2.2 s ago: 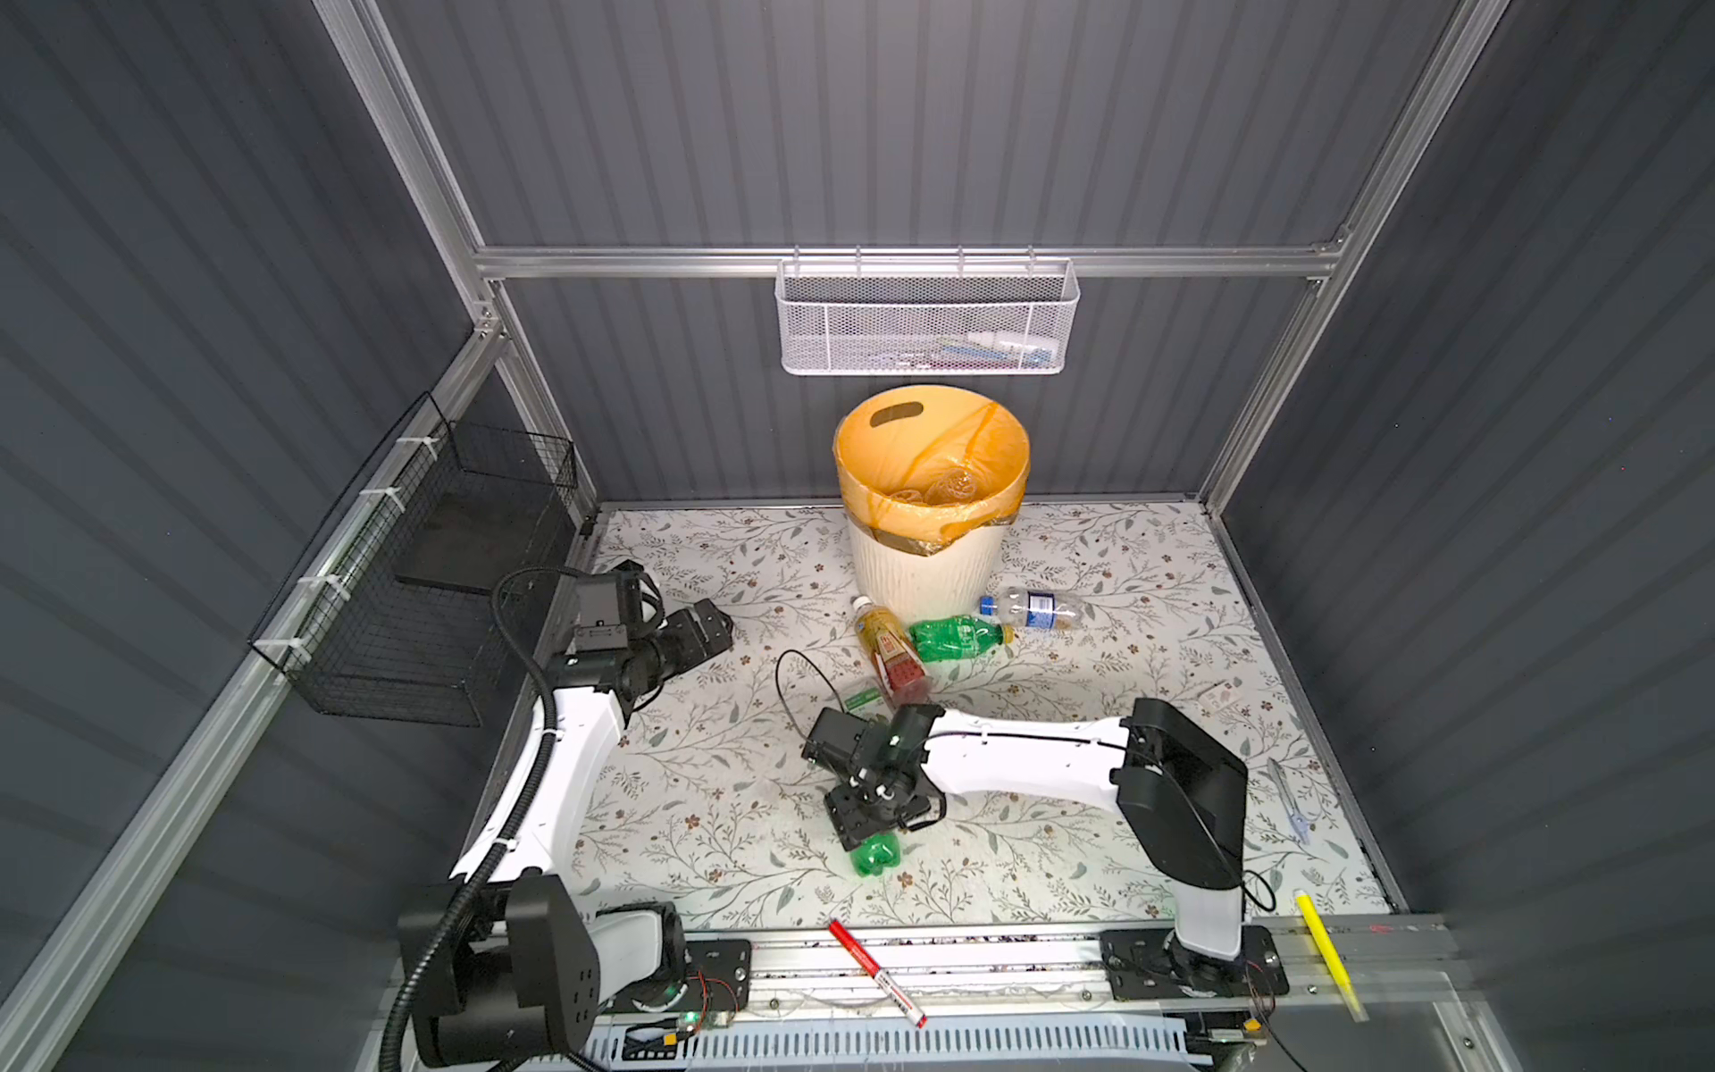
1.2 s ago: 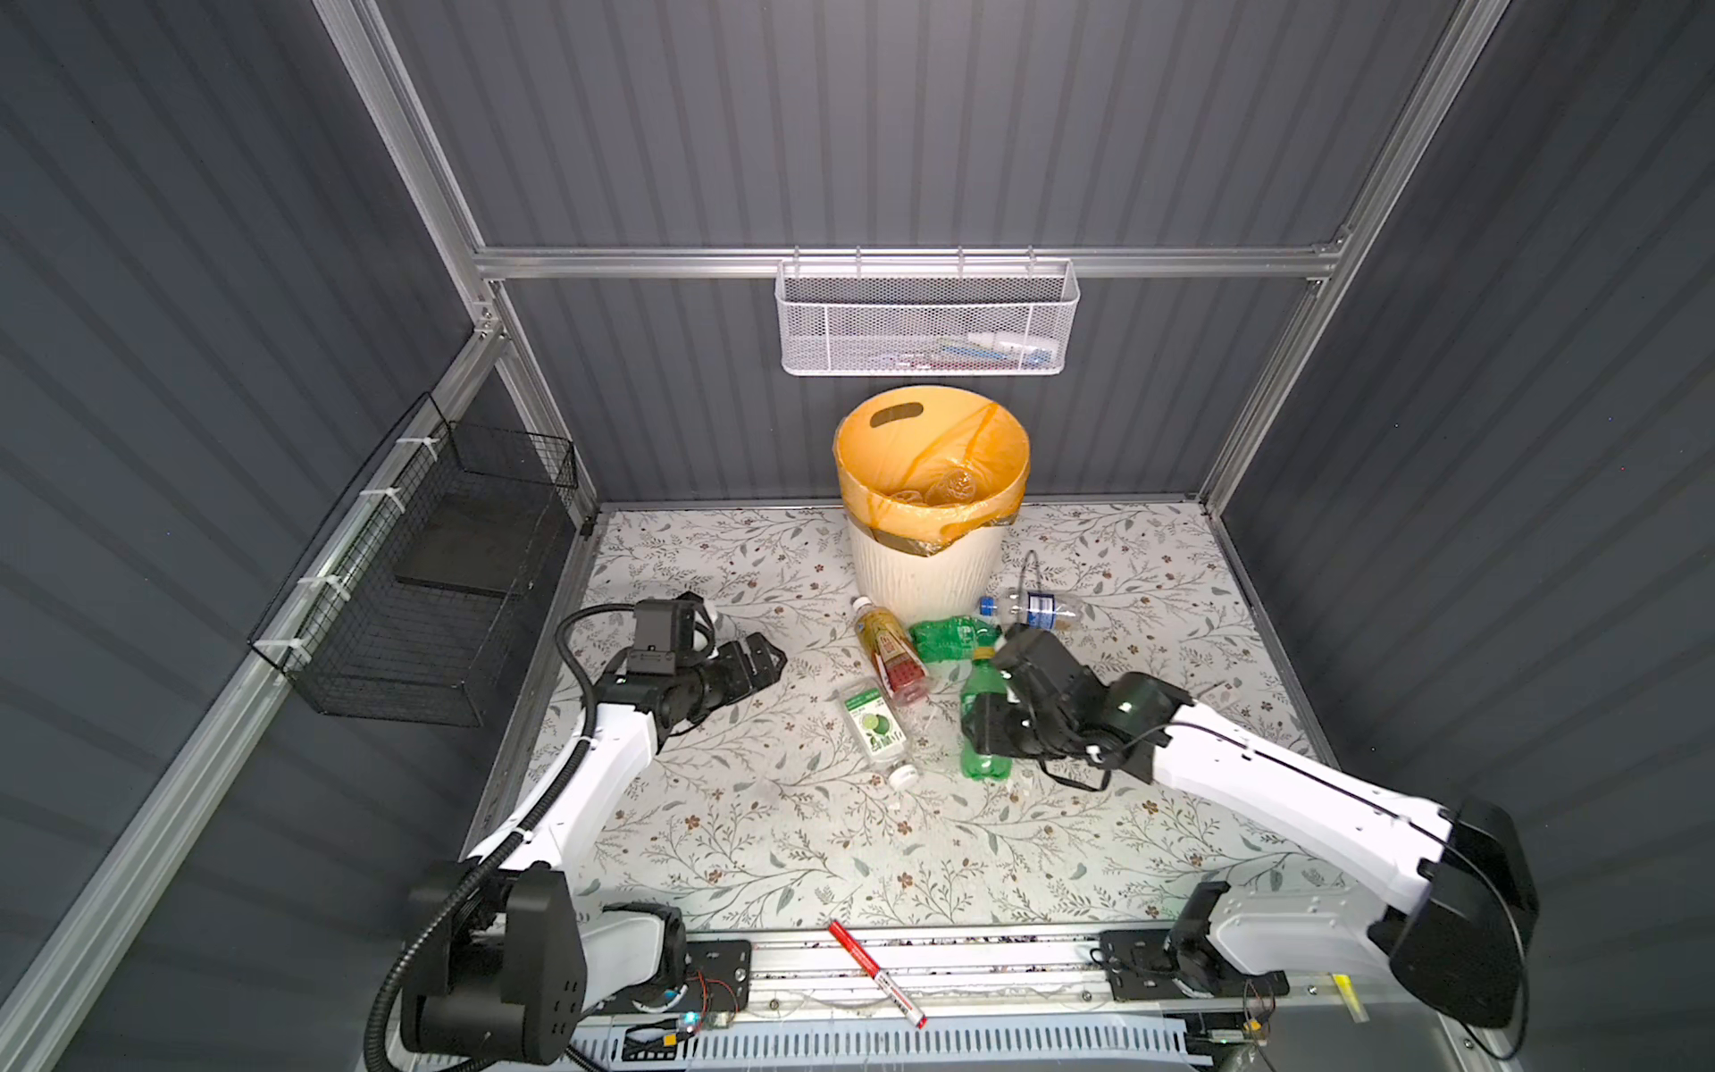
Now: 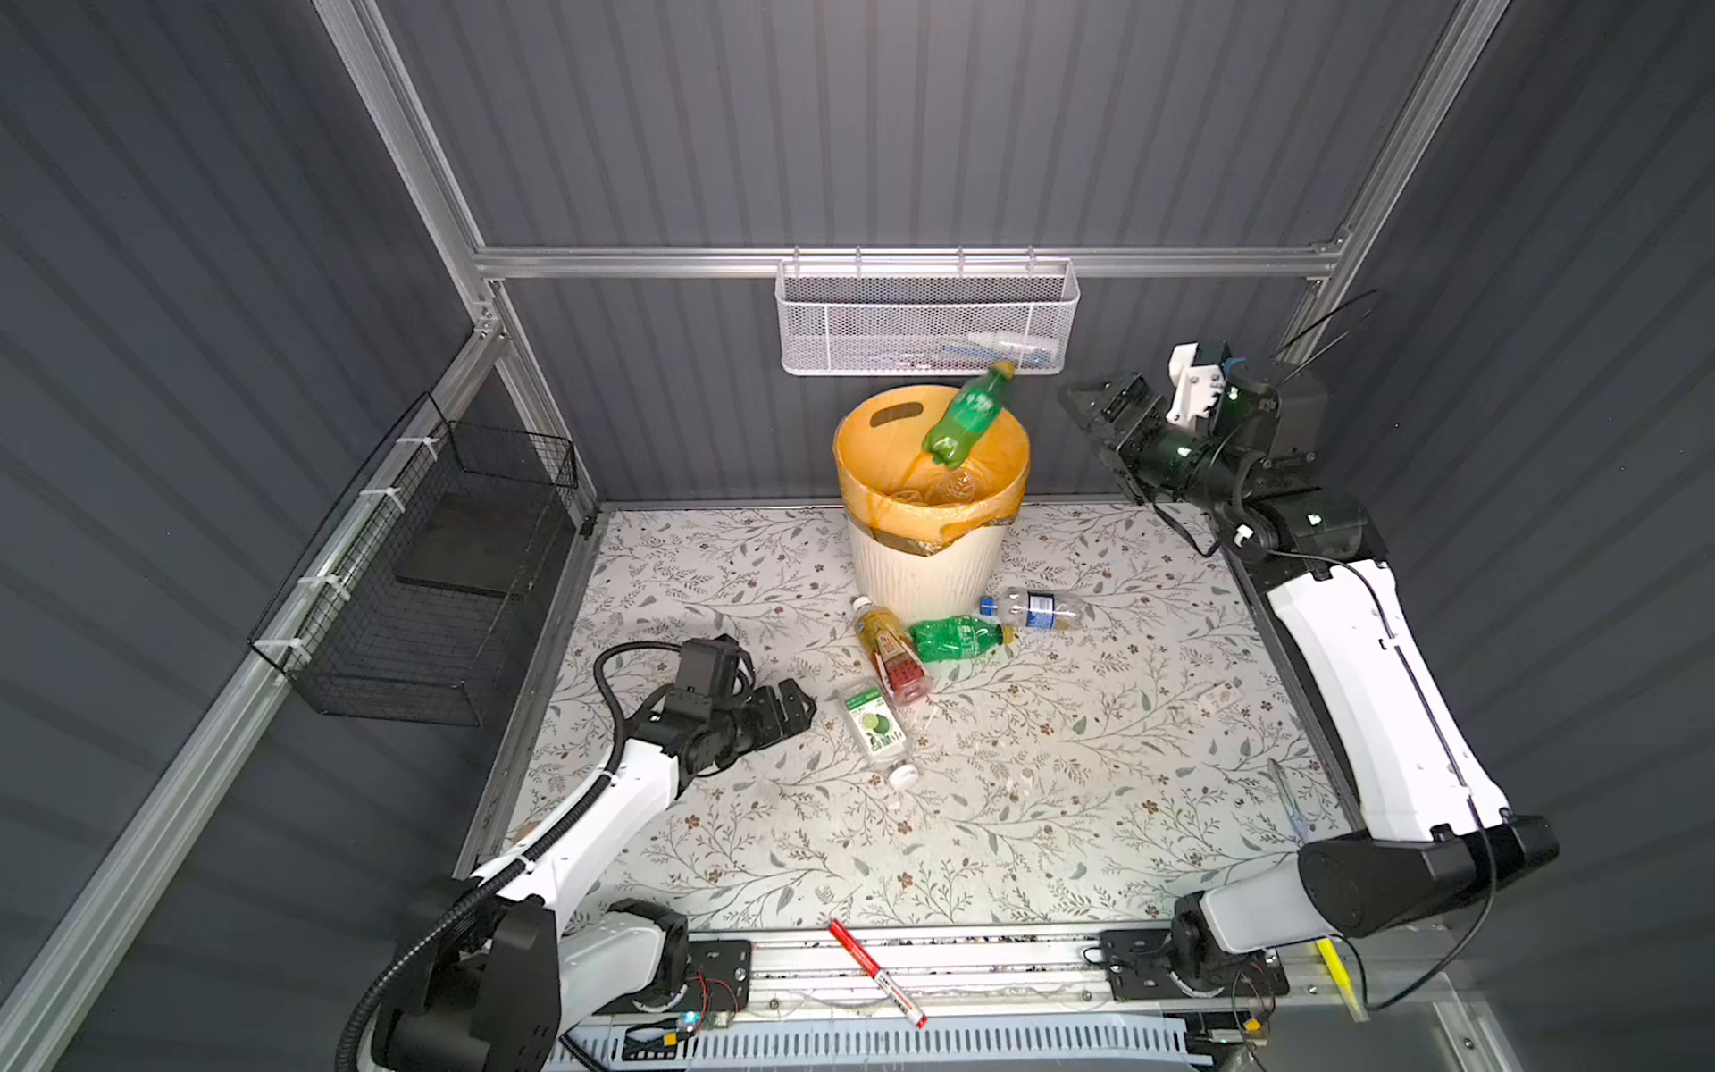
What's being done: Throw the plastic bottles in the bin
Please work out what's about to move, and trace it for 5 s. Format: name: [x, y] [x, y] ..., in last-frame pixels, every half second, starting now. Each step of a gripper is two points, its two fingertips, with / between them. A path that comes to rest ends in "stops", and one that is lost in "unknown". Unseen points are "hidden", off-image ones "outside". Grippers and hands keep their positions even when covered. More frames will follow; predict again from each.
green soda bottle: [970, 413] [956, 433] [941, 454] [927, 474] stops
clear bottle with green-white label: [879, 734] [879, 734] [879, 734] [879, 734] [855, 754] [830, 773] [785, 764] [748, 753] [728, 748] [727, 723] [795, 560]
left gripper: [799, 681]/[812, 721] [834, 691]/[827, 726] [870, 702]/[842, 732] [906, 713]/[857, 737] [883, 732]/[830, 748] [859, 752]/[802, 759] [815, 738]/[756, 750] [774, 724]/[720, 741] [753, 718]/[702, 740] [751, 698]/[700, 723] [789, 531]/[752, 563]
right gripper: [1064, 389]/[1101, 453] [1086, 440]/[1126, 509] [1109, 490]/[1150, 565] [1131, 541]/[1174, 622] [1128, 550]/[1170, 630] [1126, 558]/[1166, 639] [1117, 582]/[1161, 660] [1103, 607]/[1151, 683] [1087, 626]/[1138, 700] [1074, 632]/[1125, 702] [1071, 633]/[1122, 701]

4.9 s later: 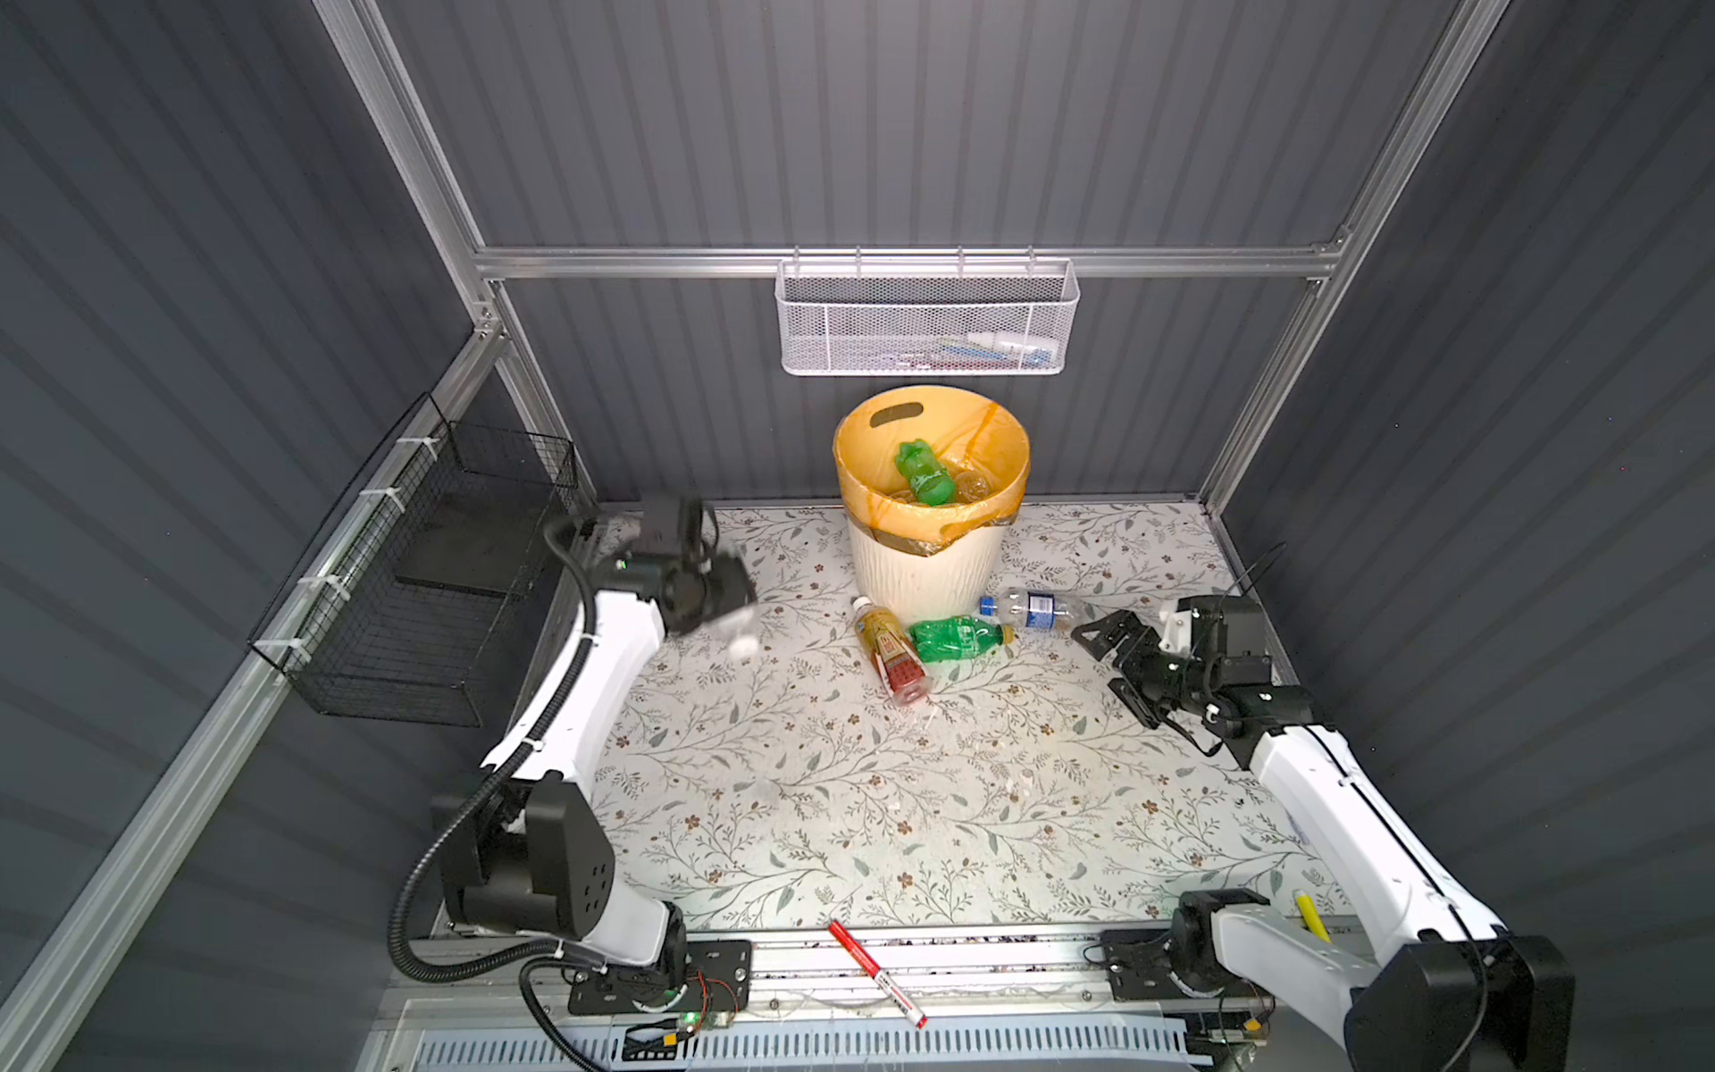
clear bottle with green-white label: [732, 611] [983, 407] hidden hidden hidden hidden hidden hidden hidden hidden hidden
amber bottle with red label: [890, 651] [890, 651] [890, 651] [890, 651] [890, 651] [883, 653] [915, 661] [953, 643] [975, 520] [998, 397] [969, 404]
left gripper: [753, 587]/[705, 614] [876, 374]/[875, 422] [791, 457]/[796, 504] [749, 606]/[762, 649] [741, 624]/[755, 664] [742, 627]/[755, 667] [745, 631]/[757, 671] [757, 639]/[767, 680] [804, 658]/[808, 702] [851, 677]/[849, 724] [895, 663]/[890, 718]
right gripper: [1072, 632]/[1123, 699] [1065, 636]/[1116, 702] [1023, 641]/[1065, 689] [915, 643]/[927, 691] [880, 643]/[900, 689] [863, 654]/[899, 684] [903, 666]/[929, 702] [955, 650]/[968, 697] [1001, 523]/[1025, 575] [1047, 395]/[1082, 453] [1078, 442]/[1112, 497]

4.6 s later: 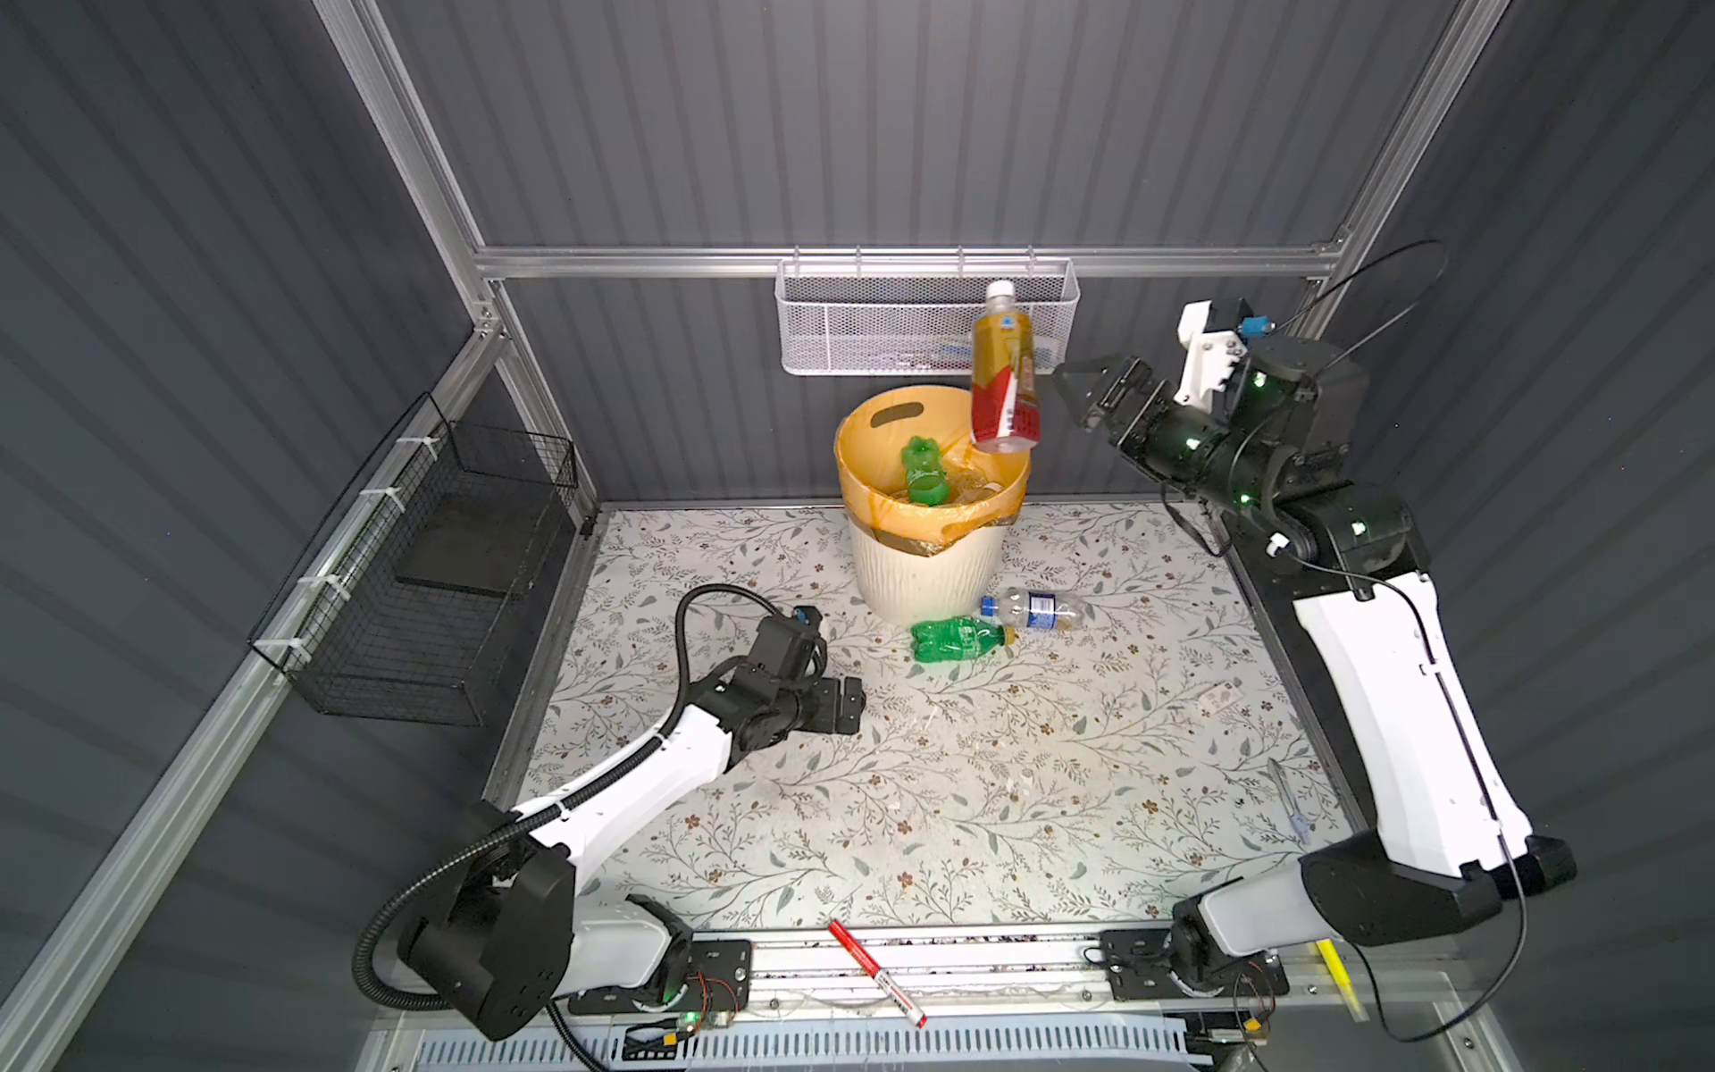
amber bottle with red label: [1002, 373] [961, 412] [919, 451] [906, 464] stops
green bottle with yellow cap: [959, 638] [959, 638] [959, 638] [968, 641] [984, 657] [994, 666] [995, 665] [967, 670] [891, 685] [815, 699] [790, 474]
left gripper: [860, 681]/[857, 729] [904, 659]/[898, 715] [947, 637]/[938, 701] [984, 630]/[967, 691] [1000, 645]/[992, 713] [1006, 647]/[1010, 711] [998, 640]/[1012, 690] [963, 655]/[980, 698] [880, 685]/[906, 715] [796, 716]/[831, 732] [771, 511]/[819, 519]
right gripper: [1056, 370]/[1093, 429] [1083, 461]/[1116, 514] [1111, 551]/[1139, 599] [1109, 601]/[1143, 646] [1106, 606]/[1150, 661] [1104, 612]/[1155, 673] [1102, 617]/[1153, 679] [1096, 625]/[1146, 687] [1088, 641]/[1139, 703] [1080, 657]/[1131, 718] [1059, 655]/[1114, 716]

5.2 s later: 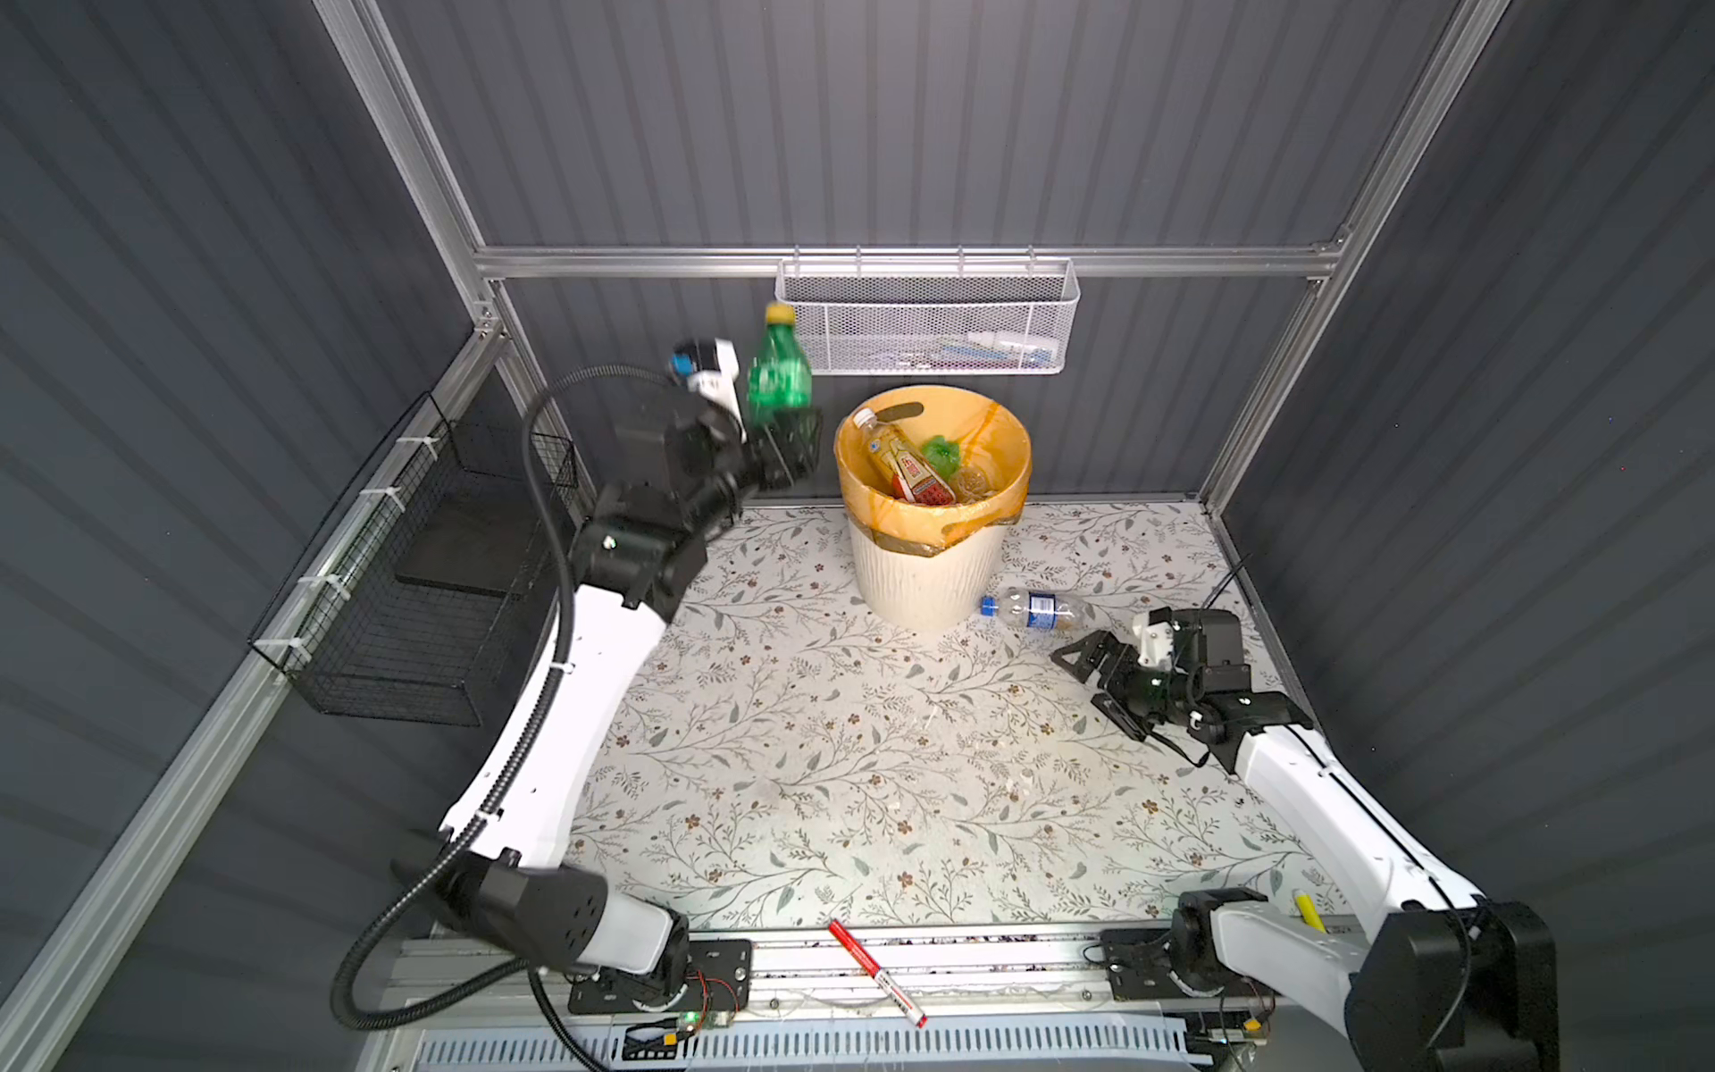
green bottle with yellow cap: [780, 383] [868, 434] hidden hidden hidden hidden hidden hidden hidden hidden hidden
clear bottle with blue label: [1034, 611] [1034, 611] [1034, 611] [1034, 611] [1034, 611] [1015, 633] [1008, 640] [1008, 638] [1018, 638] [1053, 681] [1101, 707]
left gripper: [761, 429]/[815, 434] [900, 405]/[900, 450] [847, 409]/[847, 459] [769, 539]/[778, 583] [756, 599]/[767, 642] [760, 606]/[771, 651] [763, 606]/[772, 651] [764, 606]/[772, 651] [764, 622]/[774, 665] stops
right gripper: [1050, 654]/[1107, 716] [1048, 651]/[1101, 713] [1039, 656]/[1095, 713] [1067, 567]/[1066, 614] [1046, 552]/[1039, 595] [1029, 584]/[1017, 629] [1013, 614]/[1002, 657] [1010, 617]/[1004, 660] [1018, 619]/[1013, 662] [1056, 662]/[1048, 702] [1109, 693]/[1104, 736]

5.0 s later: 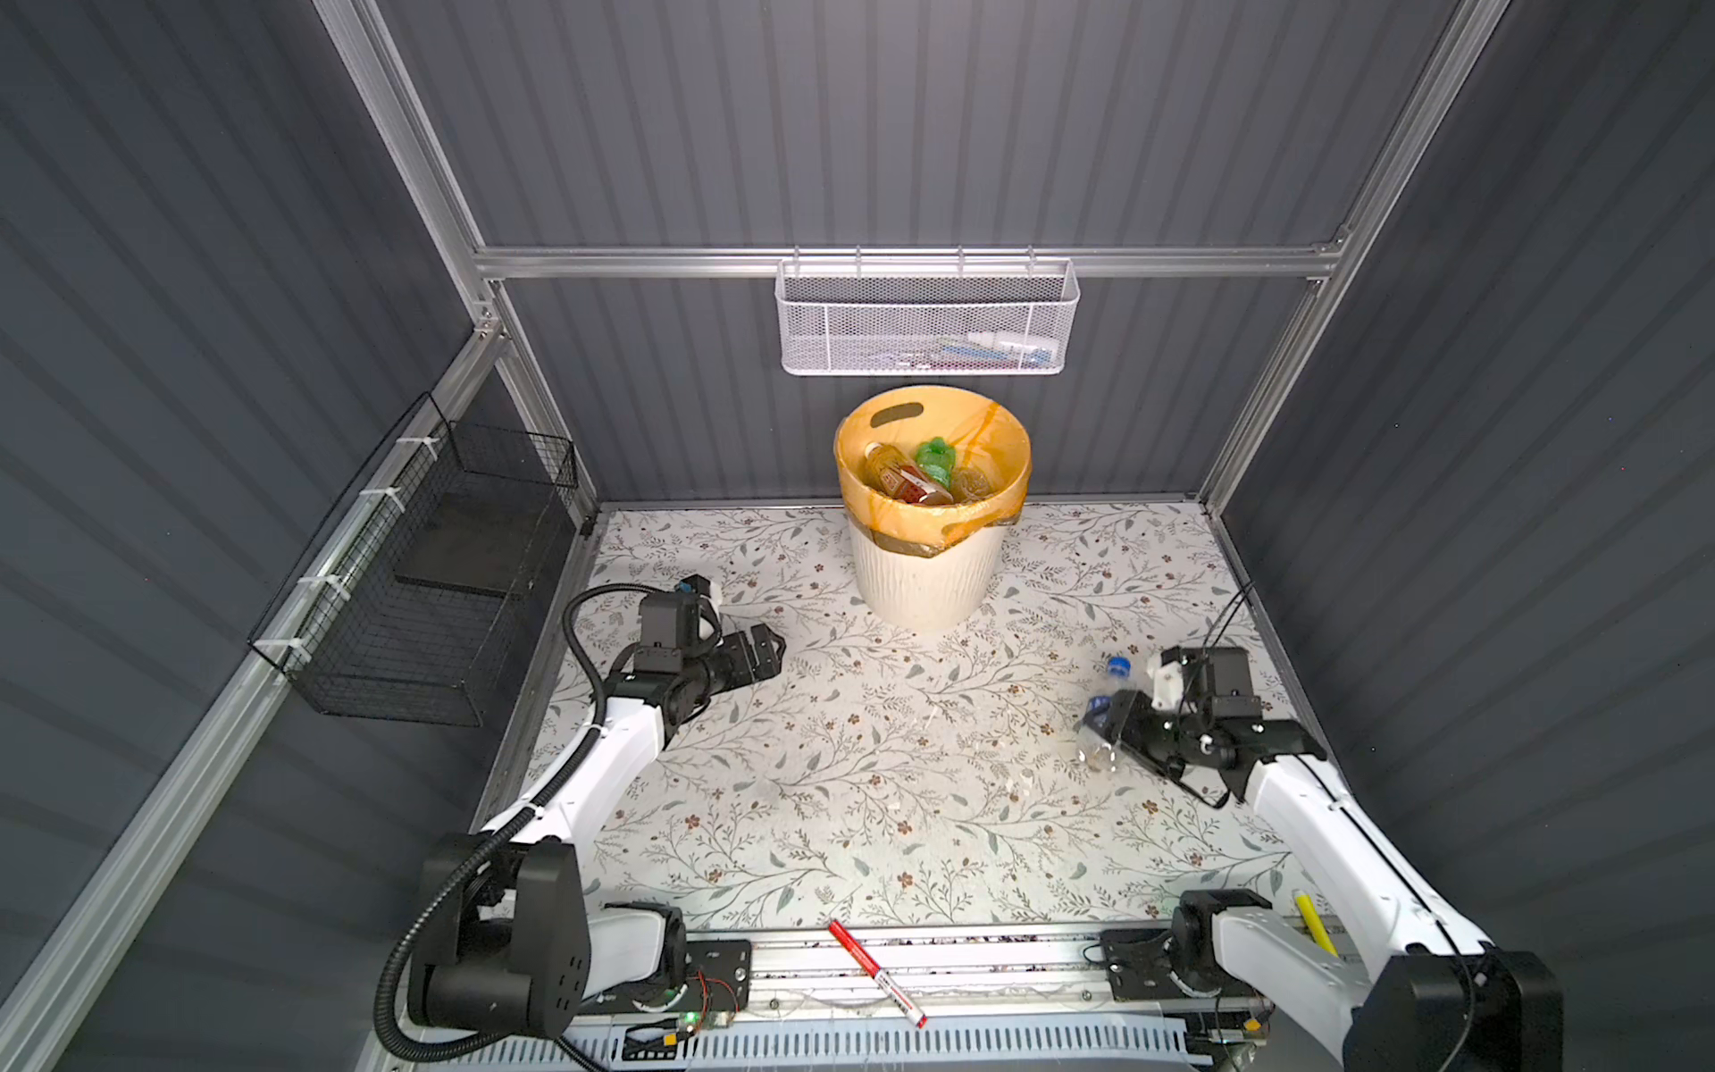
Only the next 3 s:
clear bottle with blue label: [1101, 708] [957, 410] [951, 464] stops
left gripper: [774, 627]/[782, 670] [769, 622]/[777, 665] [758, 622]/[769, 665] [711, 652]/[724, 690] [725, 660]/[733, 699] stops
right gripper: [1109, 694]/[1104, 737] [1093, 343]/[1133, 429] [1109, 464]/[1152, 523] [1152, 654]/[1137, 696] [1149, 650]/[1130, 690] [1138, 637]/[1122, 680] [1125, 630]/[1115, 675]

